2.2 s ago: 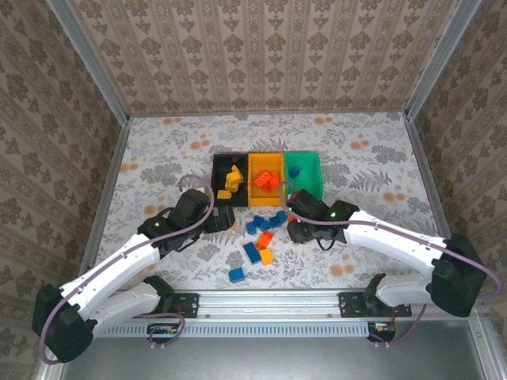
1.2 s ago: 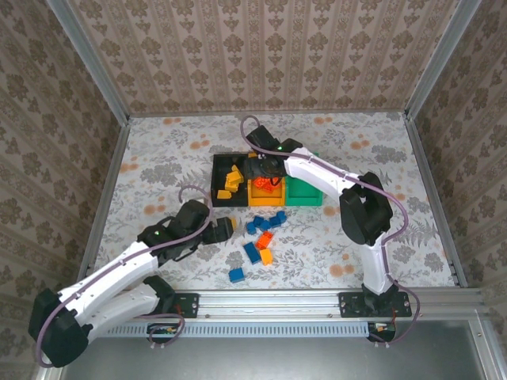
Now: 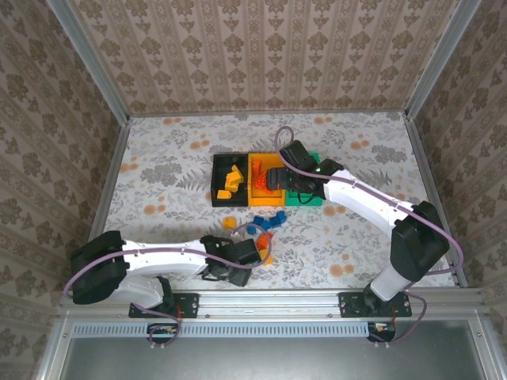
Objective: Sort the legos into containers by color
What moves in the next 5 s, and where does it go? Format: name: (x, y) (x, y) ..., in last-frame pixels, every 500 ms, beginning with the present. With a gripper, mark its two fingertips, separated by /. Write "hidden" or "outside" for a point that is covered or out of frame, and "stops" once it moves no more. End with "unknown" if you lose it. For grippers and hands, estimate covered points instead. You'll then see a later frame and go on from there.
robot's left gripper: (226, 268)/(242, 275) (228, 266)/(238, 270) (212, 252)/(240, 260) (179, 225)/(209, 222) (170, 213)/(201, 210) (171, 214)/(202, 211) (174, 213)/(205, 209) (181, 210)/(211, 207) (199, 218)/(226, 215) (206, 217)/(232, 214) (188, 216)/(216, 212)
robot's right gripper: (273, 179)/(298, 179) (281, 179)/(306, 180) (279, 200)/(304, 199) (239, 273)/(257, 254) (217, 303)/(233, 278) (217, 301)/(229, 281) (219, 294)/(225, 284) (244, 247)/(252, 241) (294, 167)/(304, 168) (283, 161)/(305, 163) (248, 228)/(265, 221)

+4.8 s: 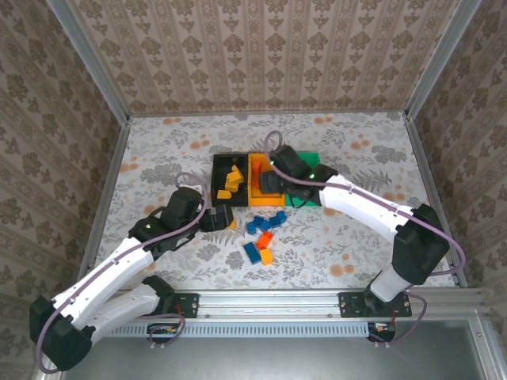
long blue brick: (252, 253) (252, 253) (252, 253) (263, 236) (279, 211) (296, 186) (304, 184) hidden hidden (308, 188) (308, 188)
robot's left gripper: (201, 215)/(228, 212) (183, 218)/(211, 213) (179, 221)/(207, 215) (179, 223)/(207, 217) (179, 224)/(206, 218) (185, 225)/(212, 219) (190, 228)/(215, 221) (206, 229)/(231, 225) (253, 240)/(274, 248) (264, 254)/(278, 263) (267, 256)/(275, 261)
robot's right gripper: (265, 181)/(286, 179) (242, 248)/(258, 239) (239, 249)/(253, 239) (244, 251)/(255, 243) (246, 249)/(253, 243) (271, 188)/(280, 187) (294, 168)/(310, 168) (281, 189)/(306, 188) (299, 206)/(324, 207) (310, 206)/(336, 208) (313, 207)/(339, 209)

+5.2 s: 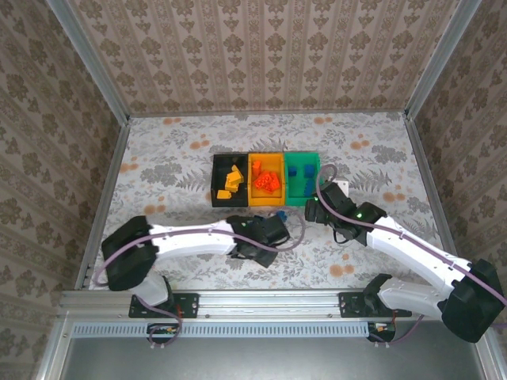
red-orange stepped brick: hidden (263, 239) (263, 239) (263, 239) (263, 239) hidden hidden hidden (257, 188) stops
robot's left gripper: (262, 250)/(269, 255) (218, 183)/(228, 184) (219, 170)/(237, 170) (208, 172)/(236, 170) (188, 207)/(215, 203) (184, 214)/(211, 208) (184, 221)/(210, 215) (189, 226)/(214, 220) (200, 229)/(223, 225) (221, 218)/(239, 219) (225, 222)/(237, 224)
robot's right gripper: (313, 207)/(340, 209) (312, 207)/(338, 209) (311, 210)/(337, 213) (276, 228)/(300, 223) (256, 240)/(274, 232) (262, 243)/(270, 239) (270, 211)/(278, 209) (260, 174)/(268, 173) (254, 174)/(276, 171) (266, 177)/(290, 174) (272, 176)/(297, 174)

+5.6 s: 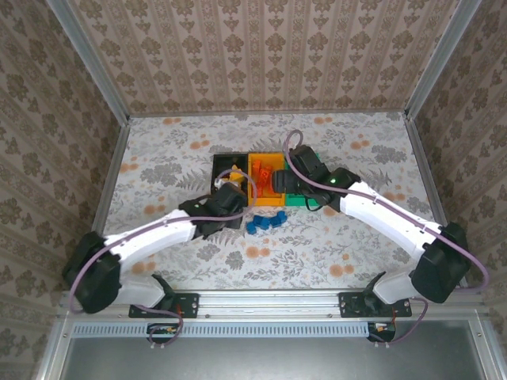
small blue brick: (251, 228) (251, 228) (251, 228) (251, 228) hidden hidden hidden hidden (292, 184) hidden (292, 184)
robot's left gripper: (226, 211)/(236, 213) (215, 171)/(226, 170) (214, 162)/(242, 161) (187, 201)/(215, 196) (178, 211)/(206, 205) (176, 212)/(204, 204) (178, 213)/(206, 205) (185, 216)/(211, 209) (188, 217)/(214, 210) (226, 218)/(250, 219) (259, 214)/(273, 219)
robot's right gripper: (279, 179)/(304, 178) (286, 186)/(311, 185) (286, 193)/(309, 192) (246, 220)/(261, 214) (245, 227)/(255, 223) (244, 230)/(253, 225) (248, 224)/(254, 222) (296, 179)/(302, 179) (292, 172)/(309, 172) (292, 193)/(314, 194) (301, 198)/(324, 201)

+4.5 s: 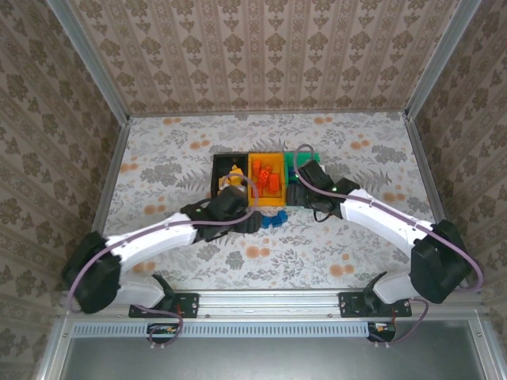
small blue brick: (265, 222) hidden hidden hidden hidden hidden (303, 179) stops
robot's left gripper: (231, 217)/(255, 219) (259, 214)/(272, 219) (259, 219)/(269, 224) (261, 220)/(268, 223) (280, 182)/(287, 183) (294, 170)/(306, 172) (267, 169)/(294, 172) (193, 213)/(221, 211) (185, 222)/(213, 219) stops
robot's right gripper: (293, 195)/(315, 196) (301, 198)/(325, 201) (306, 193)/(330, 197) (311, 189)/(335, 194) (321, 197)/(345, 203) (322, 202)/(346, 208) (306, 207)/(330, 210) (251, 220)/(274, 217) (242, 219)/(261, 217) (247, 219)/(261, 218) (254, 219)/(262, 218)

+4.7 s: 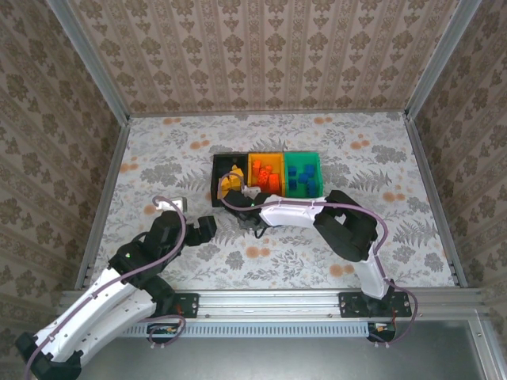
small blue brick: hidden hidden (282, 216) hidden hidden hidden hidden hidden hidden (307, 185) (307, 185)
robot's left gripper: (182, 223)/(210, 219) (186, 223)/(214, 220) (202, 221)/(228, 218) (209, 219)/(236, 217) (210, 218)/(236, 216) (209, 220)/(235, 218) (208, 221)/(234, 218) (207, 220)/(233, 218) (208, 220)/(234, 218) (206, 221)/(232, 218) (201, 221)/(227, 219)
robot's right gripper: (249, 219)/(260, 218) (261, 209)/(269, 208) (301, 174)/(310, 176) (293, 173)/(315, 177) (277, 216)/(303, 215) (276, 211)/(297, 214) (292, 216)/(305, 219) (295, 216)/(302, 217) (302, 178)/(308, 180) (293, 169)/(308, 172) (272, 188)/(297, 188)

